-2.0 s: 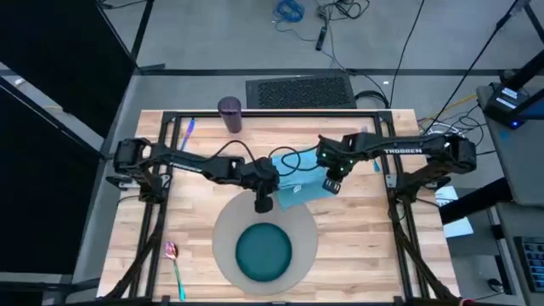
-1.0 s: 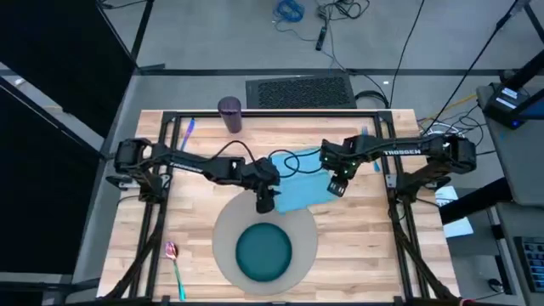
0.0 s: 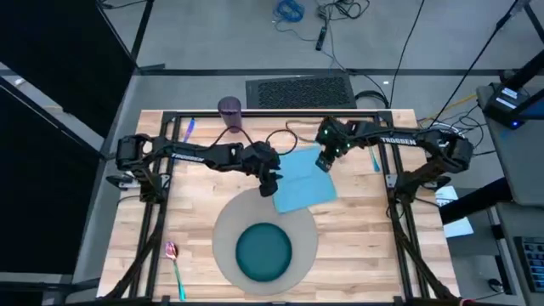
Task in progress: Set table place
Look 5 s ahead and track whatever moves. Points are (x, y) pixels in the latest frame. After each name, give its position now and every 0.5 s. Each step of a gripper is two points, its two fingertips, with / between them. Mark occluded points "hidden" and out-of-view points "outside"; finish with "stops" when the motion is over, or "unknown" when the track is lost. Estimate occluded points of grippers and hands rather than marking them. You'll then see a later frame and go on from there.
light blue cloth napkin: (301, 180) (301, 180) (301, 180) (301, 180) (301, 180) (302, 179) (295, 170) (287, 160) (286, 142) (286, 155) (282, 179)
left gripper: (283, 177)/(280, 168) (278, 162)/(275, 154) (273, 162)/(271, 153) (269, 162)/(267, 153) (269, 159)/(268, 155) (269, 158)/(268, 156) (267, 149)/(266, 147) (265, 138)/(264, 136) (261, 127)/(260, 125) (261, 145)/(260, 142) (259, 172)/(258, 170)
right gripper: (320, 156)/(319, 148) (319, 148)/(317, 138) (317, 150)/(316, 140) (316, 151)/(314, 142) (316, 151)/(314, 145) (316, 149)/(314, 146) (313, 142)/(312, 139) (309, 133)/(309, 131) (311, 124)/(311, 121) (313, 151)/(313, 148) (310, 185)/(310, 182)

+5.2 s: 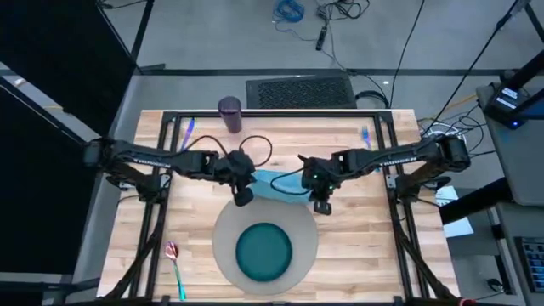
left gripper: (257, 181)/(256, 178) (258, 177)/(257, 174) (259, 174)/(258, 172) (259, 174)/(258, 172) (264, 175)/(261, 170) (268, 175)/(264, 167) (257, 158)/(253, 150) (258, 168)/(252, 164) (258, 170)/(251, 166) stops
right gripper: (309, 194)/(309, 191) (307, 179)/(307, 177) (306, 177)/(306, 174) (305, 177)/(305, 173) (309, 175)/(309, 169) (314, 173)/(312, 165) (306, 180)/(305, 172) stops

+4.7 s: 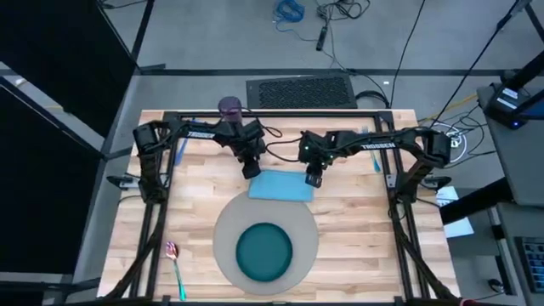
left gripper: (259, 173)/(252, 169) (259, 172)/(252, 168) (261, 173)/(254, 169) (262, 175)/(256, 170) (261, 175)/(255, 171) (258, 175)/(254, 172) (256, 174)/(254, 173) (257, 173)/(255, 171) (259, 172)/(257, 170) (259, 171)/(257, 169) (255, 184)/(253, 182)
right gripper: (306, 177)/(305, 169) (307, 178)/(306, 170) (306, 177)/(305, 169) (306, 177)/(305, 170) (305, 178)/(304, 171) (305, 178)/(305, 173) (305, 176)/(305, 174) (306, 175)/(306, 173) (305, 176)/(305, 174) (302, 167)/(302, 165) (296, 167)/(296, 164)

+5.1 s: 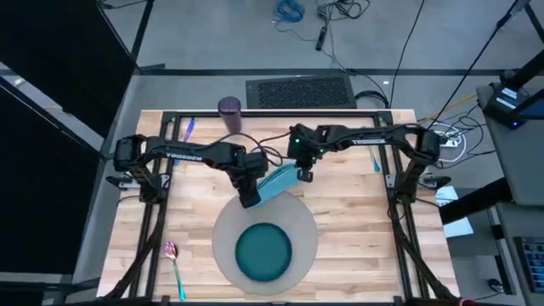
light blue cloth napkin: (273, 184) (262, 192) (251, 200) (238, 210) (227, 224) (226, 228) (228, 229) (229, 230) (225, 231) (219, 232) (219, 233)
left gripper: (254, 186)/(252, 184) (248, 197)/(246, 196) (238, 214)/(236, 212) (228, 226)/(227, 225) (218, 244)/(216, 242) (220, 250)/(218, 248) (222, 252)/(221, 251) (224, 254)/(223, 251) (220, 253)/(225, 245) (220, 248)/(226, 239) (224, 238)/(230, 230)
right gripper: (295, 167)/(295, 164) (279, 173)/(279, 171) (267, 182)/(267, 179) (251, 189)/(251, 187) (236, 197)/(236, 194) (233, 201)/(233, 198) (234, 202)/(234, 200) (235, 203)/(235, 200) (237, 202)/(236, 195) (247, 193)/(246, 183) (276, 174)/(276, 165)

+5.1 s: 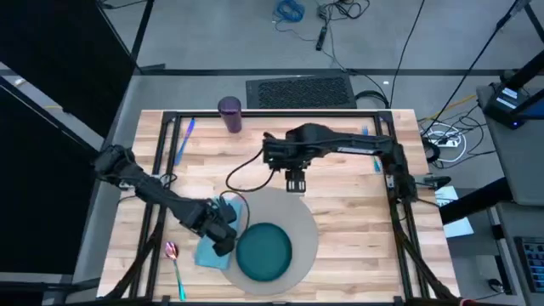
left gripper: (225, 236)/(230, 228) (236, 220)/(237, 212) (240, 212)/(240, 206) (238, 210)/(238, 207) (235, 210)/(235, 207) (235, 210)/(235, 207) (249, 207)/(249, 203) (271, 178)/(266, 170) (270, 143)/(264, 133) (262, 131)/(257, 122) (262, 129)/(258, 119)
right gripper: (281, 171)/(281, 162) (304, 171)/(304, 162) (315, 171)/(316, 162) (316, 171)/(318, 162) (316, 171)/(317, 162) (315, 171)/(317, 162) (319, 171)/(320, 162) (324, 156)/(327, 147) (344, 139)/(350, 131) (357, 135)/(365, 129) (358, 139)/(367, 134)

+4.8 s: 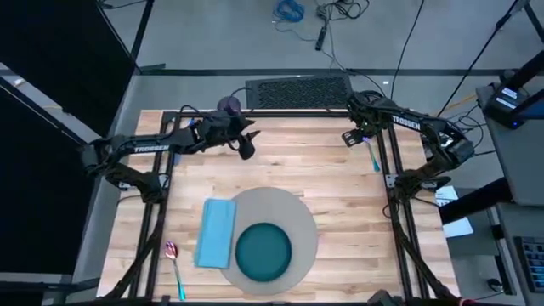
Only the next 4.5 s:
iridescent metal fork: (371, 149) (371, 149) (371, 149) (370, 149) (368, 149) (365, 149) (347, 144) (315, 136) (296, 139) (292, 139)
left gripper: (260, 131)/(256, 122) (264, 128)/(259, 118) (265, 130)/(260, 120) (266, 132)/(261, 122) (266, 132)/(261, 122) (266, 133)/(261, 122) (269, 134)/(265, 124) (273, 132)/(269, 122) (277, 128)/(272, 120) (285, 130)/(280, 122)
right gripper: (357, 135)/(366, 130) (359, 143)/(369, 138) (361, 147)/(372, 143) (363, 148)/(371, 146) (364, 148)/(369, 146) (363, 148)/(366, 147) (344, 141)/(346, 140) (311, 133)/(311, 130) (292, 137)/(293, 135) (289, 137)/(289, 134)

